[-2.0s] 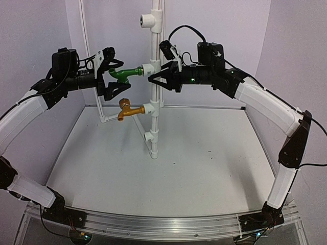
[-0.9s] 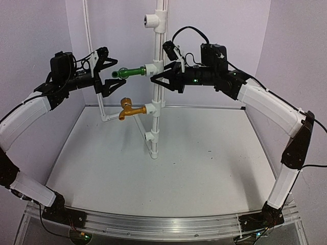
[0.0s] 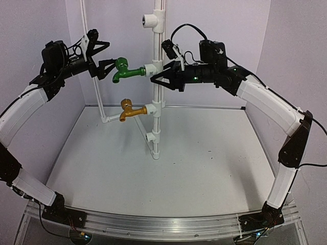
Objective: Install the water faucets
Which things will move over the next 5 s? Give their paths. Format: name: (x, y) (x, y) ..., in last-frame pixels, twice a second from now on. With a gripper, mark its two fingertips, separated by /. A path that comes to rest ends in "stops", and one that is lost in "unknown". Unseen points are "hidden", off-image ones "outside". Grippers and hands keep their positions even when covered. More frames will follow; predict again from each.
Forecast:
green faucet: (126, 70) (125, 70) (125, 70) (125, 70) (125, 69) (124, 68) (124, 72) (124, 77) (124, 78) (123, 76) (123, 73)
robot's left gripper: (110, 43)/(121, 59) (109, 34)/(118, 50) (105, 57)/(114, 67) (111, 58)/(118, 66) (113, 55)/(118, 64) (112, 44)/(116, 55) (118, 50)/(119, 64) (124, 53)/(122, 71) (123, 60)/(124, 78) (124, 73)/(128, 88) (117, 69)/(124, 81)

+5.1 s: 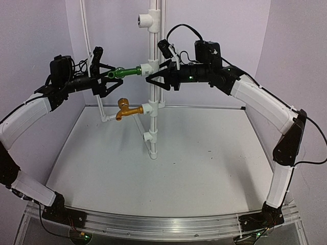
green faucet: (123, 73) (123, 70) (123, 69) (123, 70) (125, 73) (126, 77) (125, 77) (121, 74) (116, 72) stops
orange faucet: (127, 109) (127, 109) (127, 110) (127, 111) (128, 110) (128, 110) (128, 110) (125, 107) (121, 104) stops
white pipe frame: (145, 78) (145, 78) (144, 78) (143, 78) (144, 78) (144, 78) (144, 78) (142, 77) (138, 75) stops
robot's left gripper: (115, 68)/(123, 80) (113, 55)/(121, 67) (111, 40)/(118, 55) (114, 37)/(120, 51) (120, 45)/(121, 60) (128, 56)/(128, 74) (128, 69)/(131, 86) (125, 74)/(129, 86) (117, 68)/(122, 78) (116, 67)/(120, 81) (110, 66)/(115, 80)
robot's right gripper: (145, 84)/(147, 77) (145, 84)/(147, 77) (145, 85)/(147, 77) (145, 85)/(147, 77) (146, 84)/(147, 77) (146, 84)/(147, 77) (146, 84)/(147, 77) (146, 85)/(148, 78) (146, 88)/(148, 80) (138, 84)/(140, 76) (134, 86)/(135, 83)

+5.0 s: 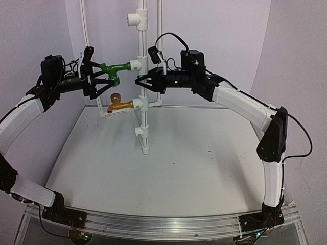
green faucet: (114, 71) (117, 74) (119, 76) (120, 77) (121, 79) (121, 79) (120, 80) stops
orange faucet: (119, 104) (121, 106) (123, 108) (125, 110) (126, 112) stops
white pipe frame: (137, 75) (140, 76) (142, 77) (143, 78) stops
robot's left gripper: (109, 67)/(114, 81) (107, 71)/(111, 85) (114, 73)/(116, 87) (116, 77)/(120, 89) (120, 80)/(124, 94) (121, 81)/(123, 94) (120, 81)/(123, 92) (119, 76)/(121, 93) (120, 67)/(120, 80) (124, 75)/(122, 87) (125, 78)/(124, 89)
robot's right gripper: (134, 86)/(135, 84) (139, 88)/(139, 85) (140, 90)/(141, 87) (142, 92)/(143, 89) (144, 95)/(144, 91) stops

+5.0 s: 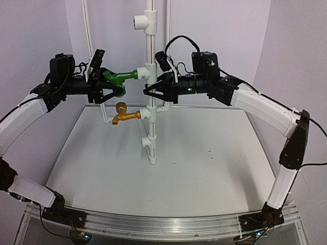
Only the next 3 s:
robot's left gripper: (125, 78)/(124, 89) (123, 78)/(122, 88) (117, 74)/(118, 93) (97, 65)/(98, 79) (60, 69)/(72, 66) (67, 119)/(80, 112) (53, 124)/(68, 115)
robot's right gripper: (143, 97)/(143, 93) (143, 97)/(143, 93) (144, 103)/(144, 93) (155, 96)/(156, 78) (180, 86)/(188, 70) (227, 100)/(240, 97) (239, 115)/(252, 113)

